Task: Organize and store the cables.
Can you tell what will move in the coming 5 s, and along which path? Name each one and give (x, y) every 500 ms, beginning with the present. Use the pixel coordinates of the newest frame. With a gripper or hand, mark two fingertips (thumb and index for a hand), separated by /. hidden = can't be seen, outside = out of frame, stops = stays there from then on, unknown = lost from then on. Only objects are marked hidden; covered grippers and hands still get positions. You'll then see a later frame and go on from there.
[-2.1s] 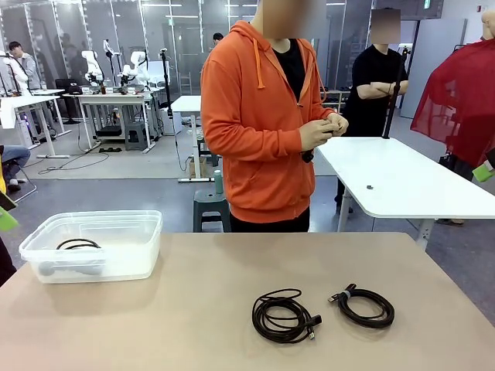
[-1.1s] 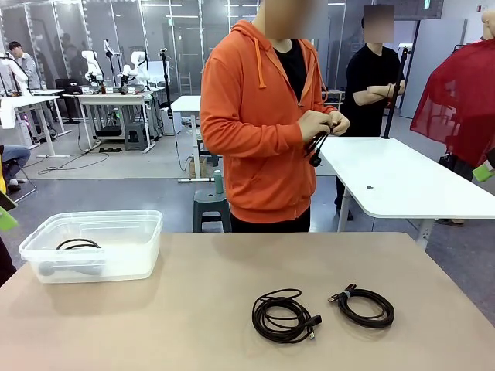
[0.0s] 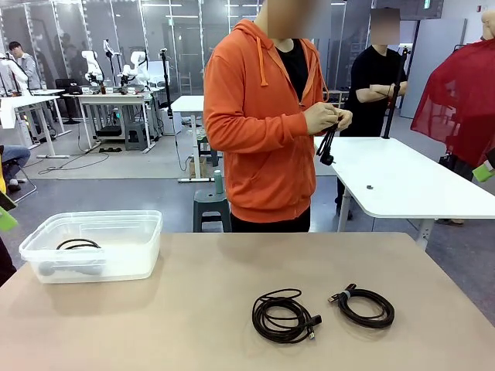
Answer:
black power cord: (329, 139) (332, 138) (333, 137) (334, 135) (335, 133) (335, 131) (330, 131) (321, 138) (307, 158) (279, 179) (269, 194)
hand on the left: (333, 108)/(340, 115) (336, 107)/(342, 114) (337, 108)/(344, 115) (337, 106)/(344, 112) (338, 105)/(343, 111) (338, 104)/(342, 109) (336, 105)/(341, 112) (331, 120)/(337, 127) (317, 149)/(323, 158) (276, 178)/(277, 191) (258, 202)/(256, 208)
hand on the right: (336, 111)/(338, 123) (339, 111)/(340, 121) (340, 110)/(342, 121) (340, 108)/(342, 119) (340, 105)/(341, 117) (340, 103)/(339, 115) (339, 102)/(338, 113) (334, 115)/(335, 126) (321, 147)/(325, 157) (288, 177)/(293, 189) (285, 192)/(284, 201)

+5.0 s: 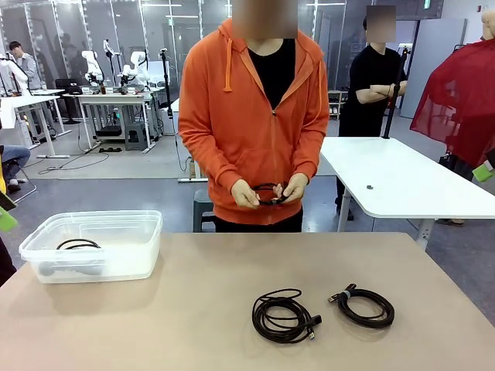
black power cord: (269, 194) (280, 234) (307, 264) (310, 268) stops
hand on the left: (258, 202)/(256, 208) (294, 236)/(292, 246) (308, 262)/(314, 275) (258, 265)/(278, 266) (232, 239)/(243, 242) (220, 236)/(221, 242) (219, 229)/(215, 235) (234, 220)/(230, 224) (229, 226)/(224, 230) (223, 235)/(224, 241) (236, 285)/(255, 289)
hand on the right: (285, 192)/(284, 201) (293, 224)/(300, 229) (308, 242)/(317, 247) (316, 239)/(328, 243) (306, 200)/(312, 205) (302, 201)/(305, 208) (314, 212)/(315, 219) (326, 219)/(326, 225) (319, 225)/(323, 231) (296, 225)/(300, 230) (283, 215)/(285, 222)
robot's right gripper: outside/(479, 176) outside/(479, 176) outside/(479, 176) outside/(479, 176) outside/(479, 176) (492, 182)/(452, 185) (444, 201)/(404, 204) (413, 216)/(375, 219) (413, 216)/(375, 218) (380, 226)/(346, 232) (356, 245)/(327, 251)

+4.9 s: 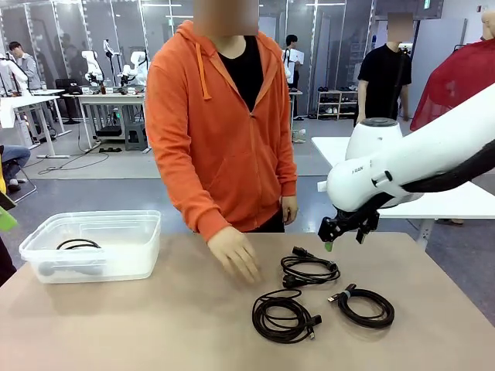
black power cord: (309, 269) (309, 269) (309, 269) (309, 269) (309, 269) (309, 269) (309, 269) (309, 268) (309, 264) (309, 255) (287, 253)
coiled black USB extension cable: (284, 317) (278, 318) (251, 278) (223, 238) (234, 208) (254, 180) (275, 152) (278, 145) (276, 143) (275, 140) (281, 140)
hand on the left: (235, 276)/(254, 281) (239, 319)/(261, 318) (226, 277)/(242, 278) (213, 236)/(223, 238) (227, 202)/(234, 209) (248, 171)/(252, 182) (269, 139)/(270, 155) (272, 136)/(270, 152) (270, 137)/(268, 153) (269, 135)/(270, 150) (276, 133)/(277, 147)
hand on the right: (285, 217)/(286, 224) (278, 207)/(280, 214) (293, 213)/(294, 220) (307, 220)/(307, 226) (305, 201)/(303, 209) (299, 176)/(295, 186) (294, 150)/(286, 163) (289, 137)/(283, 153) (284, 130)/(281, 148) (279, 127)/(279, 145) (291, 126)/(285, 145)
robot's right gripper: (358, 242)/(329, 248) (353, 251)/(325, 257) (355, 250)/(327, 256) (370, 243)/(342, 246) (354, 257)/(327, 260) (345, 264)/(319, 268) (330, 269)/(327, 270) (333, 267)/(331, 267) (334, 261)/(329, 262) (336, 243)/(330, 244) (317, 241)/(312, 242)

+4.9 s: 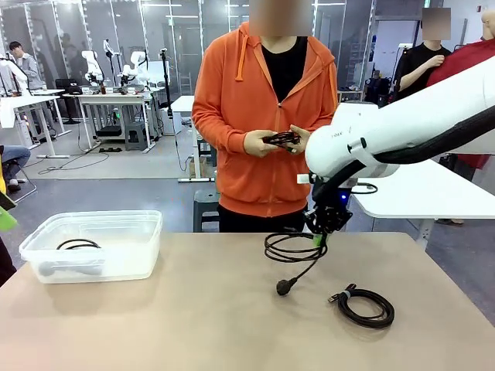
black power cord: (295, 253) (253, 253) (215, 255) (203, 267) (215, 282) (226, 289) stops
coiled black USB extension cable: (281, 140) hidden hidden hidden (290, 128) (289, 133) (290, 136) hidden (283, 136) stops
hand on the left: (276, 133)/(277, 147) (276, 135)/(277, 149) outside outside (281, 120)/(282, 137) (283, 127)/(285, 141) stops
hand on the right: (291, 126)/(285, 145) outside outside (296, 121)/(294, 135) (299, 119)/(296, 135) (292, 124)/(294, 139) (297, 124)/(296, 142) outside (295, 124)/(285, 143) (289, 128)/(285, 146) (287, 131)/(286, 148)
robot's left gripper: (8, 228)/(10, 210) (8, 228)/(10, 210) (8, 228)/(9, 210) (8, 228)/(9, 210) (8, 228)/(9, 210) (8, 228)/(9, 210) (8, 228)/(9, 210) (8, 228)/(10, 210) (8, 228)/(9, 210) (11, 228)/(12, 211) (75, 216)/(67, 205)
robot's right gripper: (324, 243)/(319, 244) (285, 238)/(280, 238) (240, 237)/(235, 238) (228, 255)/(223, 255) (246, 272)/(241, 273) (255, 281)/(248, 282) (268, 273)/(241, 277) (273, 258)/(245, 262) (309, 234)/(282, 241) (365, 214)/(343, 223) (416, 215)/(400, 225)

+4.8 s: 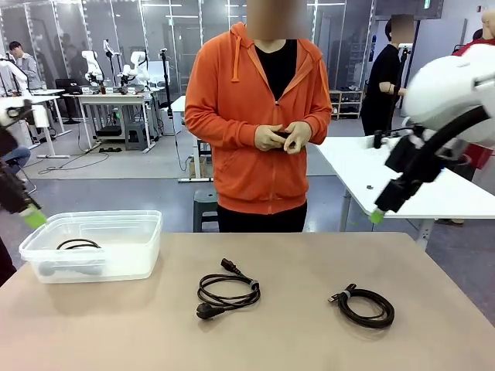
hand on the left: (283, 126)/(285, 141) (285, 131)/(287, 143) (286, 137)/(288, 145) (285, 138)/(288, 144) (284, 130)/(287, 136) (286, 123)/(287, 130) (287, 119)/(286, 126) (285, 114)/(285, 121) (284, 111)/(285, 119) (287, 141)/(284, 146) (275, 141)/(275, 148)
hand on the right: (286, 130)/(285, 148) (289, 133)/(288, 148) (292, 135)/(290, 148) (294, 135)/(291, 146) (292, 127)/(290, 139) (291, 121)/(289, 134) (291, 119)/(288, 130) (291, 114)/(286, 123) (288, 116)/(285, 123) (289, 143)/(292, 150) (288, 141)/(292, 148)
robot's left gripper: (41, 225)/(38, 211) (125, 211)/(112, 202) (144, 217)/(130, 208) (144, 217)/(130, 208) (159, 221)/(146, 213) (202, 224)/(186, 215) (223, 222)/(210, 212) (242, 227)/(234, 214) (244, 229)/(238, 217) (245, 231)/(239, 218) (262, 236)/(245, 226)
robot's right gripper: (395, 212)/(377, 221) (441, 224)/(428, 236) (451, 229)/(440, 242) stops

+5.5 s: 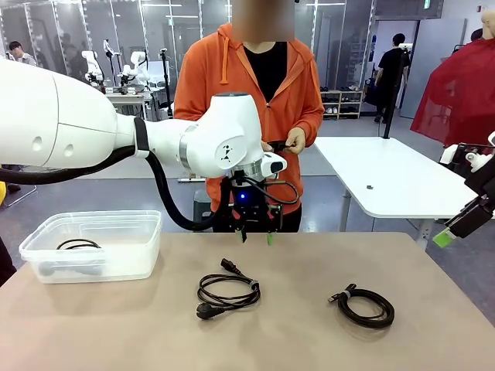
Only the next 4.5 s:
black power cord: (228, 291) (228, 291) (228, 291) (228, 291) (228, 291) (228, 291) (226, 290) (221, 288) (217, 277) (215, 266)
hand on the left: (271, 147)/(270, 152) (277, 146)/(275, 153) (279, 142)/(278, 149) (278, 144)/(276, 151) (277, 146)/(274, 153) (277, 144)/(276, 151) (276, 140)/(277, 147) (275, 138)/(277, 149) (277, 143)/(280, 155) (279, 148)/(280, 154)
robot's left gripper: (270, 244)/(245, 241) (271, 248)/(246, 246) (267, 252)/(243, 251) (270, 264)/(246, 266) (267, 279)/(243, 281) (265, 288)/(244, 290) (256, 289)/(246, 290) (252, 287)/(247, 287) (244, 268)/(239, 268) (246, 256)/(240, 256)

